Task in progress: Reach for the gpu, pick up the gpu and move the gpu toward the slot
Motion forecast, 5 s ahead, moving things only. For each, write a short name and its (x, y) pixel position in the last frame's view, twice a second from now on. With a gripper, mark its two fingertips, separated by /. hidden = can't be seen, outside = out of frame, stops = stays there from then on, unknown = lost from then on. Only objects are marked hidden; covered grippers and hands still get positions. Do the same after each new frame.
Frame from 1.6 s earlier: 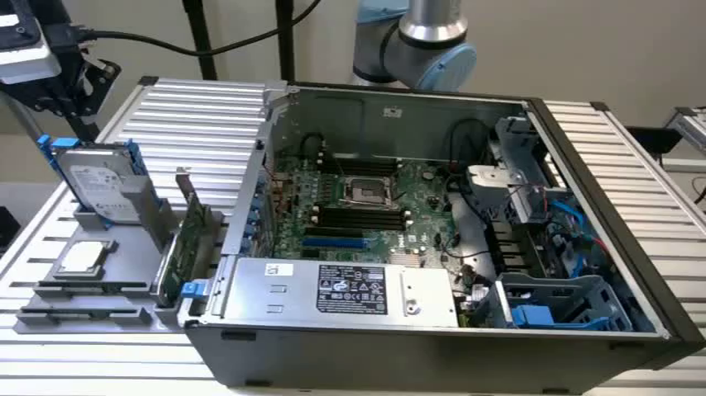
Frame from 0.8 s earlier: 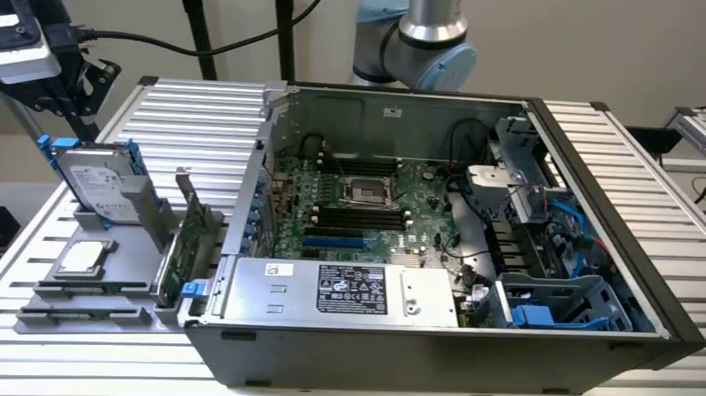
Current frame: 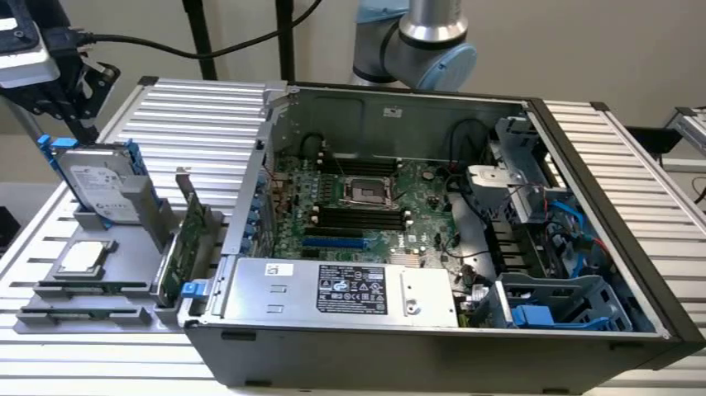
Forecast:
black robot gripper: (85, 143)/(92, 142) (96, 153)/(103, 152) (107, 163)/(114, 161) (118, 172)/(125, 171) (128, 179)/(134, 178) (135, 182)/(141, 182) (142, 185)/(148, 185) (149, 188)/(156, 188) (147, 188)/(157, 188) (140, 188)/(164, 189) (136, 192)/(168, 194)

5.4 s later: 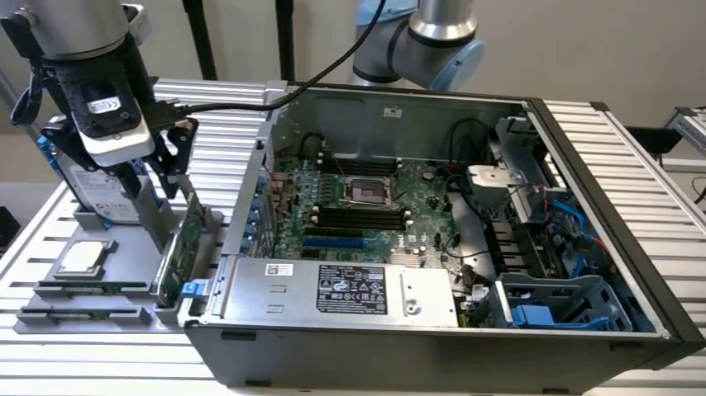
black robot gripper: (134, 197)/(171, 198) (134, 202)/(172, 203) (137, 209)/(173, 210) (138, 215)/(175, 216) (139, 221)/(176, 222) (141, 227)/(176, 228) (142, 232)/(177, 232) (143, 240)/(179, 240) (146, 245)/(181, 245) (149, 248)/(183, 248) (152, 250)/(185, 250)

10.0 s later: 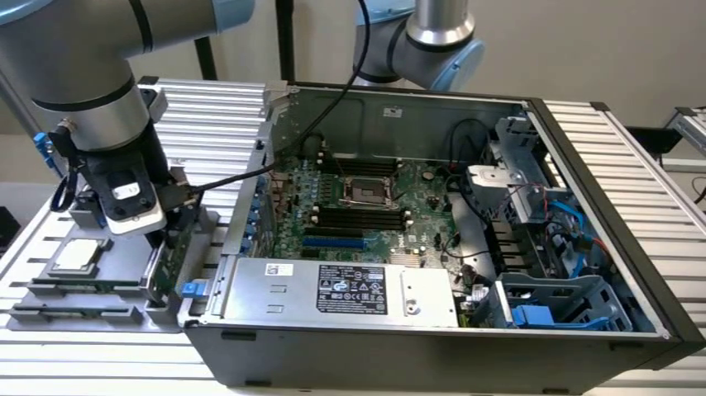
green graphics card: (171, 245) (167, 240) (163, 232) (159, 223) (156, 213) (155, 202) (158, 188) (162, 174) (168, 160) (189, 146) (211, 139)
black robot gripper: (157, 246)/(172, 246) (152, 239)/(168, 240) (147, 230)/(164, 231) (145, 218)/(162, 219) (142, 205)/(159, 206) (141, 191)/(159, 193) (145, 175)/(163, 177) (148, 158)/(168, 161) (155, 142)/(176, 145) (174, 127)/(196, 130) (196, 118)/(218, 120)

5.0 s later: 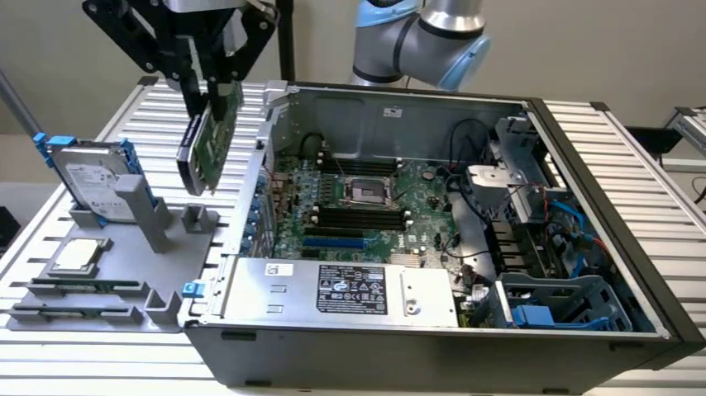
green graphics card: (211, 139) (234, 138) (257, 139) (282, 144) (307, 146) (333, 145) (353, 146) (369, 147) (376, 148) (382, 149) (389, 150)
black robot gripper: (196, 118)/(218, 120) (223, 117)/(245, 120) (249, 119)/(270, 122) (276, 123)/(295, 126) (303, 127)/(321, 130) (327, 131)/(345, 134) (347, 134)/(365, 136) (363, 136)/(381, 138) (370, 137)/(387, 139) (376, 139)/(393, 141) (383, 140)/(399, 143)

